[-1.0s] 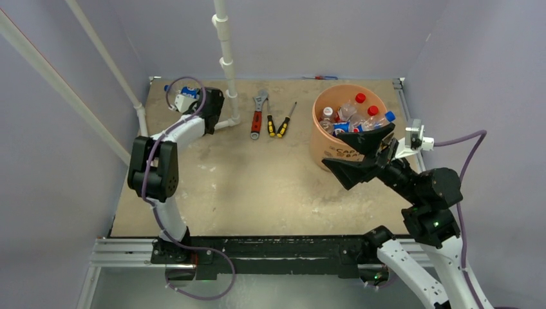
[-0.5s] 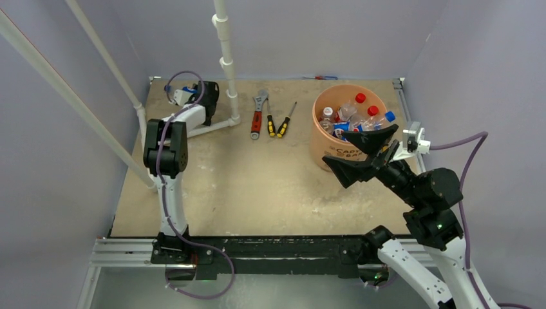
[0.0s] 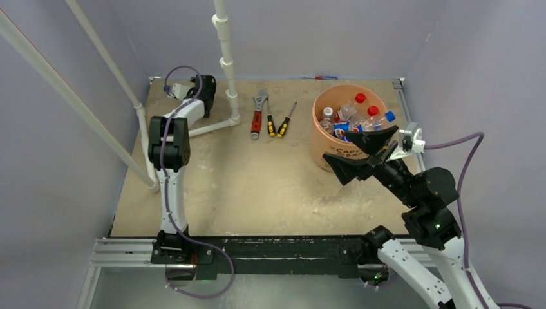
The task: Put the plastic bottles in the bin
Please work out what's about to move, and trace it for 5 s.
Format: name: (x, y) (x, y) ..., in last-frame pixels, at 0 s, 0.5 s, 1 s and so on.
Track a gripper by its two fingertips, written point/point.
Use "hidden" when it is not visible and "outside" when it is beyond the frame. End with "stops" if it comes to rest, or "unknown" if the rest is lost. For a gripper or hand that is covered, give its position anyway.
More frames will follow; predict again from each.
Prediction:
Pepsi bottle with blue cap: (188, 92) (183, 86) (178, 80) (168, 69) (169, 89) (194, 112) (224, 122) (241, 124) (249, 127) (256, 126) (303, 107)
robot's left gripper: (204, 109)/(209, 89) (203, 101)/(205, 89) (202, 98)/(205, 89) (189, 87)/(195, 78) (184, 115)/(194, 109) (198, 136)/(208, 134) (226, 147)/(234, 150) (239, 145)/(245, 151) (244, 147)/(250, 154) (242, 146)/(251, 157) (223, 134)/(241, 144)
robot's right gripper: (324, 152)/(344, 131) (323, 148)/(343, 129) (325, 147)/(345, 129) (329, 149)/(349, 130) (318, 145)/(334, 125) (278, 133)/(291, 116) (256, 119)/(272, 107) (259, 91)/(271, 85) (242, 87)/(251, 81) (248, 92)/(251, 90) (333, 71)/(341, 66)

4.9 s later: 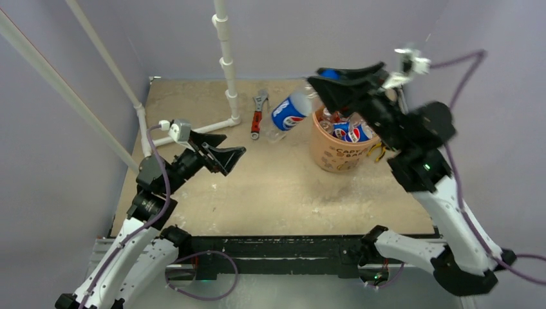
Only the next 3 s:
Pepsi bottle with blue cap: (293, 108) (358, 103) (354, 113) (347, 117) (343, 125) stops
robot's left gripper: (227, 135)/(244, 147) (217, 136)/(237, 140) (218, 141)/(236, 144) (219, 143)/(236, 144) (220, 143)/(237, 144) (220, 144)/(236, 144) (212, 144)/(233, 140)
robot's right gripper: (312, 74)/(319, 68) (369, 82)/(380, 84) (375, 91)/(385, 95) (367, 99)/(376, 103) (355, 104)/(373, 110) (363, 97)/(389, 107) (375, 110)/(402, 117)

